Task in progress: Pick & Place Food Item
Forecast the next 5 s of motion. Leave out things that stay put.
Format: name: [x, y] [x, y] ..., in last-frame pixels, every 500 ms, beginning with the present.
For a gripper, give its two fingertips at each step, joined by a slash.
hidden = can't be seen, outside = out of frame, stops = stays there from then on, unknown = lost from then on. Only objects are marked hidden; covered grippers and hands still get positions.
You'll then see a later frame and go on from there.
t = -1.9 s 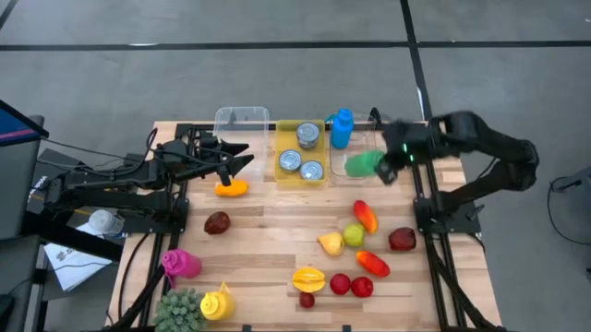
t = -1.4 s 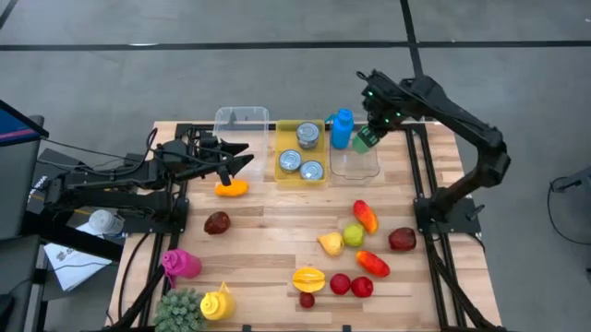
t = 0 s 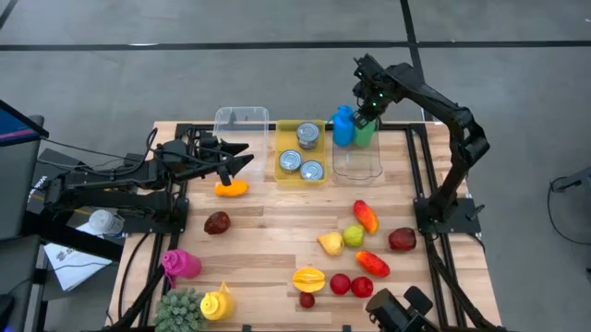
robot's left gripper: [249, 145]/[254, 155] [249, 145]/[254, 155] [251, 150]/[253, 161] [229, 185]/[230, 200] [181, 233]/[183, 252] [163, 243]/[165, 262] [165, 244]/[168, 262] [166, 250]/[167, 258] [167, 254]/[167, 257] [167, 256]/[167, 258] [166, 248]/[167, 264]
robot's right gripper: [366, 116]/[368, 114] [364, 116]/[369, 112] [364, 112]/[373, 104] [374, 98]/[385, 90] [379, 101]/[389, 92] [377, 105]/[388, 96] [377, 106]/[388, 97] [377, 106]/[388, 97] [378, 106]/[387, 98] [371, 113]/[378, 105] [368, 117]/[375, 109]

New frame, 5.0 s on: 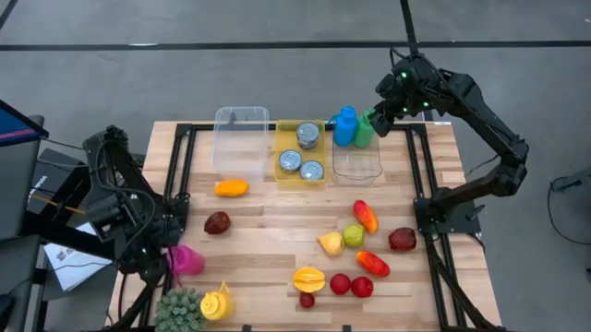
pink bottle: [185, 260] [185, 260] [185, 261] [189, 262] [194, 261] [209, 253] [229, 236] [260, 210] [291, 191] [304, 184] [308, 182]
robot's left gripper: [166, 248]/[167, 264] [169, 248]/[171, 262] [172, 248]/[172, 259] [173, 254]/[173, 261] [181, 253]/[182, 257] [197, 242]/[198, 245] [216, 227]/[217, 230] [243, 200]/[243, 203] [270, 181]/[271, 184] [282, 175]/[283, 178] [283, 174]/[284, 177]
robot's right gripper: [368, 117]/[375, 109] [368, 117]/[375, 109] [368, 117]/[375, 109] [368, 117]/[375, 109] [368, 117]/[375, 109] [368, 117]/[375, 109] [368, 117]/[374, 109] [365, 120]/[371, 112] [347, 142]/[349, 128] [302, 174]/[302, 152] [292, 186]/[289, 164]

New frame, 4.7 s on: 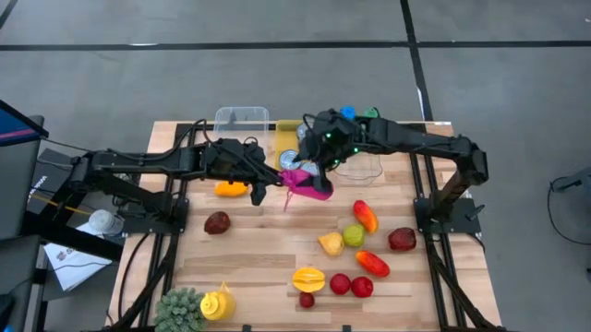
pink bottle: [306, 183] [309, 182] [310, 180] [311, 179] [312, 177] [335, 147] [359, 131] [359, 132] [350, 136] [347, 139] [346, 141]
robot's left gripper: [282, 176]/[282, 178] [283, 174]/[284, 177] [283, 175]/[284, 177] [283, 175]/[284, 178] [276, 160]/[279, 173] [242, 129]/[244, 143] [222, 112]/[227, 125] [224, 109]/[230, 120] [228, 105]/[236, 116] stops
robot's right gripper: [296, 184]/[294, 162] [288, 190]/[286, 169] [286, 187]/[284, 168] [287, 187]/[285, 175] [292, 178]/[290, 165] [322, 133]/[322, 120] [359, 116]/[362, 103] [353, 122]/[359, 112] [345, 126]/[351, 117] [338, 125]/[345, 116] [343, 130]/[350, 121]

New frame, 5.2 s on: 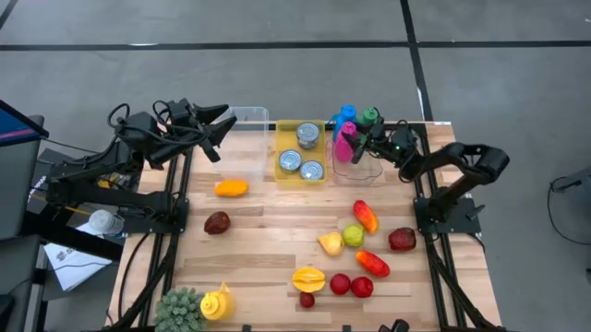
yellow bottle: [218, 304] [218, 304] [218, 304] [218, 304] [218, 304] [218, 304] [218, 304] [218, 304] [218, 304] [217, 304] [227, 277]
robot's left gripper: [229, 106]/[236, 116] [229, 106]/[236, 116] [230, 107]/[237, 117] [231, 110]/[238, 119] [241, 152]/[244, 163] [233, 233]/[228, 246] [215, 291]/[207, 306] [215, 300]/[207, 317] [210, 301]/[203, 318] [210, 300]/[205, 311] [219, 292]/[218, 295]
robot's right gripper: [341, 132]/[348, 123] [338, 135]/[345, 125] [337, 138]/[345, 126] [339, 138]/[347, 124] [353, 124]/[363, 107] [352, 126]/[361, 108] [349, 132]/[357, 113] [344, 134]/[352, 117] stops

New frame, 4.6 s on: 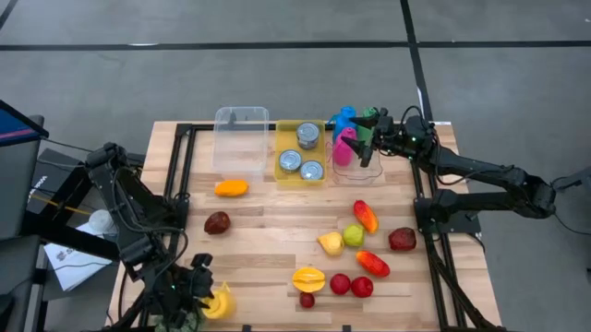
yellow bottle: [217, 303] [229, 270] [265, 215] [298, 183] [307, 177] [309, 173] [312, 168] [325, 157] [365, 138] [373, 137] [373, 139]
robot's left gripper: [210, 301]/[206, 309] [223, 280]/[222, 284] [254, 204]/[254, 207] [288, 172]/[289, 175] [297, 162]/[297, 166] [296, 162]/[297, 166] [296, 162]/[297, 166] [279, 138]/[283, 152] [262, 123]/[268, 137] stops
robot's right gripper: [341, 136]/[349, 119] [341, 135]/[349, 118] [340, 144]/[346, 125] [321, 174]/[323, 152] [305, 185]/[306, 161] [297, 181]/[298, 159] [299, 176]/[300, 163] [313, 153]/[316, 140] [365, 129]/[373, 120] [376, 129]/[385, 122] [375, 132]/[384, 125]

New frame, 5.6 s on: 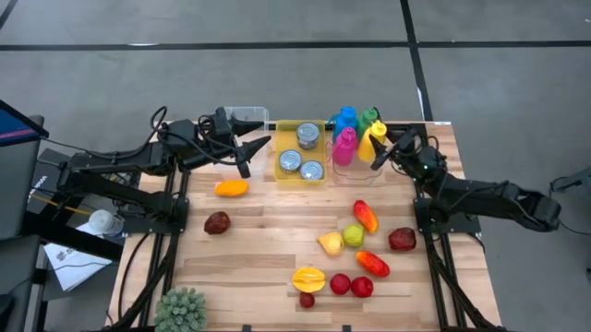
robot's left gripper: [265, 124]/[271, 136] [264, 123]/[270, 135] [264, 123]/[270, 135] [264, 123]/[270, 135] [266, 137]/[272, 152] [257, 162]/[262, 178] [218, 193]/[223, 209] [215, 211]/[221, 225] [217, 217]/[223, 230] [217, 220]/[222, 230] [221, 222]/[225, 230]
robot's right gripper: [369, 134]/[378, 127] [362, 136]/[371, 129] [359, 138]/[369, 131] [358, 138]/[372, 128] [366, 132]/[382, 120] [380, 115]/[398, 101] [386, 112]/[404, 96] [377, 116]/[394, 101] [371, 116]/[387, 102] [371, 116]/[387, 102] [366, 125]/[380, 109]

